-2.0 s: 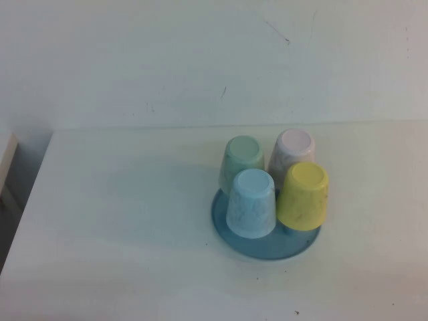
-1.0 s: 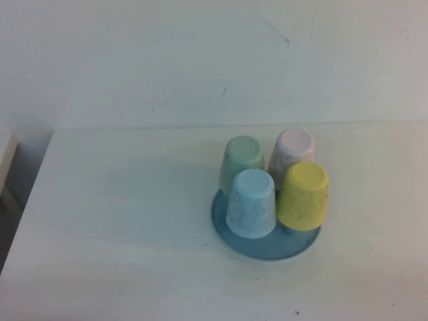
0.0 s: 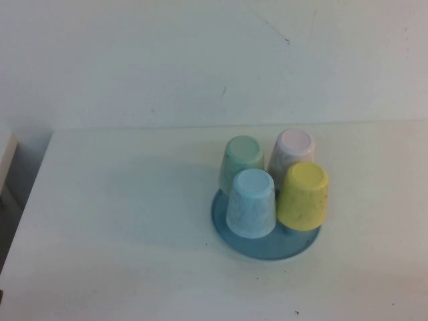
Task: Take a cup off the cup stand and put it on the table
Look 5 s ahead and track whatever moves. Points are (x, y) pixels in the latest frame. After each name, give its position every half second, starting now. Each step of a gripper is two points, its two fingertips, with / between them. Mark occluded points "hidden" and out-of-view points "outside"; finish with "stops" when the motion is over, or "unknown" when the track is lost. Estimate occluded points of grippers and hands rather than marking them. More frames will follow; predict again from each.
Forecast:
light blue cup: (251, 204) (251, 204) (251, 204) (251, 204) (251, 204) (251, 204) (251, 202) (252, 177) (257, 131) (221, 238) (258, 237)
robot's left gripper: outside (21, 272)/(21, 272) (73, 230)/(73, 230) (140, 213)/(140, 213) (210, 166)/(217, 174) (232, 172)/(270, 200) (235, 183)/(273, 208) (240, 170)/(272, 190) (238, 79)/(281, 98) (186, 207)/(231, 223) (223, 247)/(268, 247)

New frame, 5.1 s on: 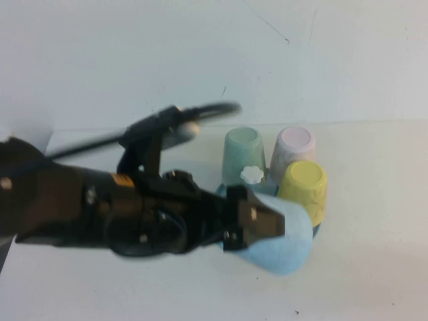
light blue cup: (269, 232) (296, 177) (320, 162) (320, 153) (320, 144) (321, 144) (352, 155) (427, 179) (426, 226) (424, 233) (423, 229)
robot's left gripper: (232, 232)/(275, 227) (276, 183)/(298, 160) (298, 166)/(317, 144) (297, 158)/(317, 135) (298, 151)/(317, 129) (285, 145)/(300, 127) (217, 136)/(227, 124) (174, 200)/(174, 200) (118, 194)/(118, 194) (115, 196)/(115, 196) (107, 200)/(107, 200)
robot's right gripper: outside (424, 277)/outside (362, 223)/(367, 197) (320, 180)/(322, 156) (305, 167)/(305, 164) (304, 169)/(304, 166) (346, 179)/(347, 177) outside outside outside (427, 218)/outside

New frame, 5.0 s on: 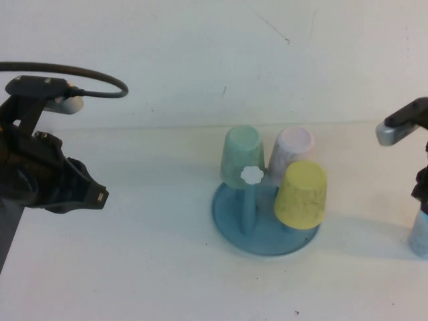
robot's left gripper: (107, 200)/(107, 200) (71, 217)/(71, 217) (38, 278)/(38, 278) (6, 308)/(7, 308) outside stops
robot's right gripper: (427, 218)/outside outside outside outside outside outside outside outside stops

